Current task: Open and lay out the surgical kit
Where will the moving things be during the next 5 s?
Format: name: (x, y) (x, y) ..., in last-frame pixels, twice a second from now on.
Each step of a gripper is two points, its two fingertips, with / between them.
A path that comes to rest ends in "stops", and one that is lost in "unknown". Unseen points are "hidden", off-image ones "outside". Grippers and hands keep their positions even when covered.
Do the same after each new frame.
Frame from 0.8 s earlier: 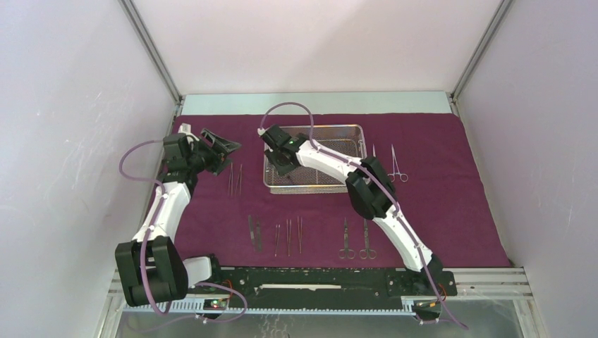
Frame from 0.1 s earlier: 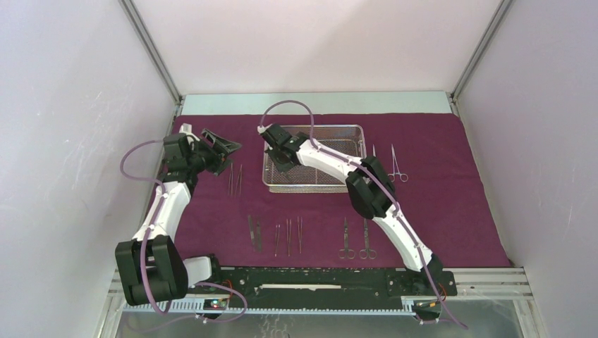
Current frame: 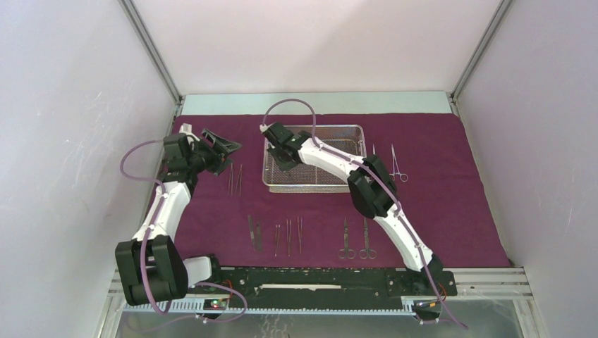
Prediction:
flat steel scalpel handle: (285, 168) (290, 163) (285, 160) (274, 193) (267, 220) (265, 225) (264, 226) (264, 227) (263, 229) stops
robot's left gripper: (232, 159)/(239, 145) (232, 159)/(239, 145) (233, 162)/(240, 149) (230, 161)/(238, 147) (226, 169)/(235, 155) (227, 182)/(238, 169) (227, 186)/(238, 174) stops
robot's right gripper: (287, 167)/(287, 167) (291, 162)/(291, 162) (286, 156)/(286, 156) (273, 190)/(273, 190) (263, 220)/(263, 220) (260, 217)/(263, 217) (266, 221)/(270, 220) (264, 223)/(268, 223) (264, 226)/(266, 226) (262, 234)/(264, 234) (264, 232)/(271, 231)

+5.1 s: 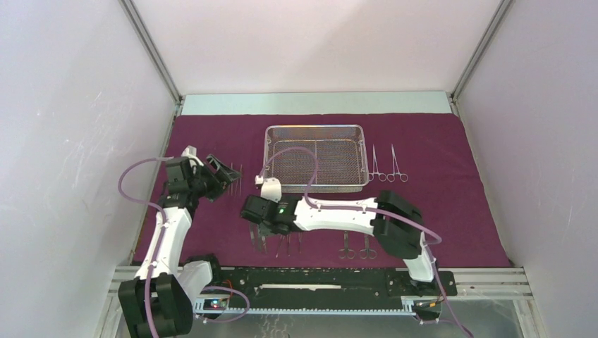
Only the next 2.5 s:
robot's left gripper: (227, 187)/(239, 175) (236, 193)/(251, 182) (246, 197)/(267, 190) (236, 170)/(259, 167) stops
robot's right gripper: (264, 229)/(273, 227) (282, 218)/(294, 216) (301, 196)/(327, 192) (356, 148)/(382, 152) (371, 146)/(396, 151) (372, 145)/(397, 150)

